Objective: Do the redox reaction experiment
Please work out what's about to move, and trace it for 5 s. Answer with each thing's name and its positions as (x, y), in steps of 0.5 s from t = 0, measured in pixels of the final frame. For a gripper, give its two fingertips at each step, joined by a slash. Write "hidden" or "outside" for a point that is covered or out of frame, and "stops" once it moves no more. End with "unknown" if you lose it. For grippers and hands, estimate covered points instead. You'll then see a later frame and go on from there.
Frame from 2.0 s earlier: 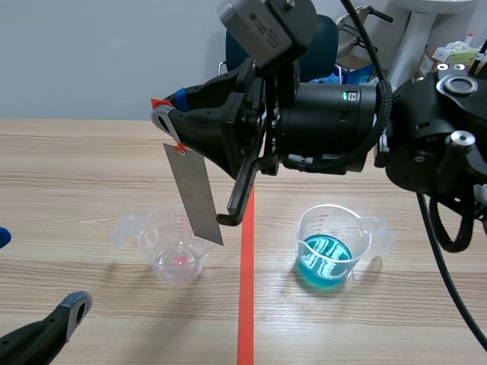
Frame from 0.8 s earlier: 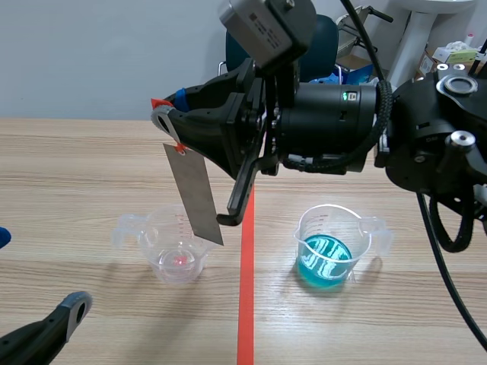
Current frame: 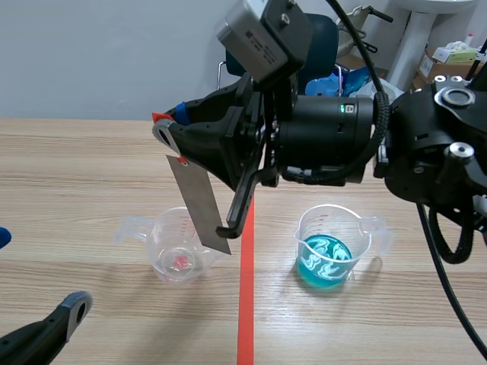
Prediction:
metal strip with red tab: (193, 195) (193, 195) (190, 177) (182, 127) (184, 111) (161, 131) (150, 147) (146, 159) (142, 171) (147, 210) (153, 228)
clear colorless plastic measuring cup: (177, 244) (177, 244) (174, 244) (168, 242) stops
robot's right gripper: (169, 126)/(170, 125) (169, 126)/(170, 125) (170, 121)/(170, 120) (168, 44)/(169, 42) outside (132, 29)/(133, 27) (136, 58)/(137, 57) (118, 88)/(119, 86) (106, 100)/(107, 99) (112, 151)/(113, 150) (118, 181)/(118, 180)

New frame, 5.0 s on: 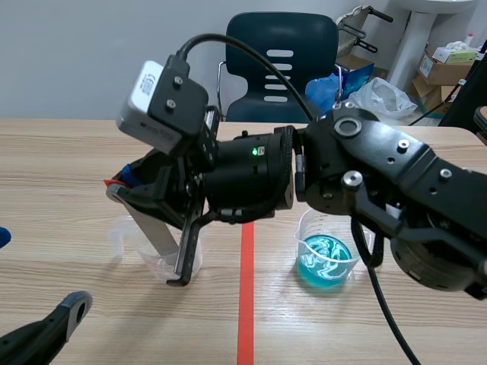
metal strip with red tab: (153, 229) (154, 232) (154, 234) (153, 238) (151, 245) stops
robot's right gripper: (118, 186)/(119, 185) (126, 205)/(126, 204) (134, 193)/(135, 192) (129, 210)/(144, 180) (122, 223)/(150, 169) stops

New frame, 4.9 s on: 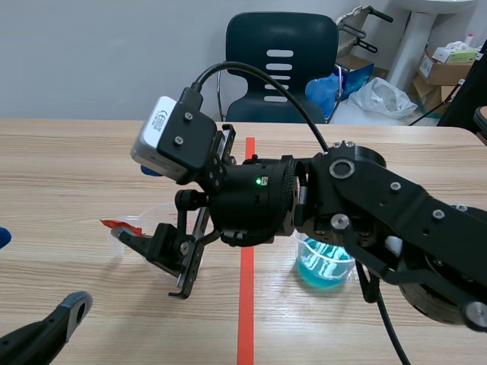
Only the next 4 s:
robot's left gripper: (5, 240)/(78, 292) (5, 240)/(78, 292) (5, 240)/(78, 292) (5, 240)/(78, 292) outside/(68, 257) outside/(82, 163) (44, 100)/(112, 166) stops
robot's right gripper: (123, 224)/(150, 169) (123, 224)/(150, 169) (123, 223)/(150, 167) (92, 198)/(131, 99) (234, 102)/(277, 32) (386, 36)/outside (454, 54)/outside (454, 50)/outside (450, 57)/outside

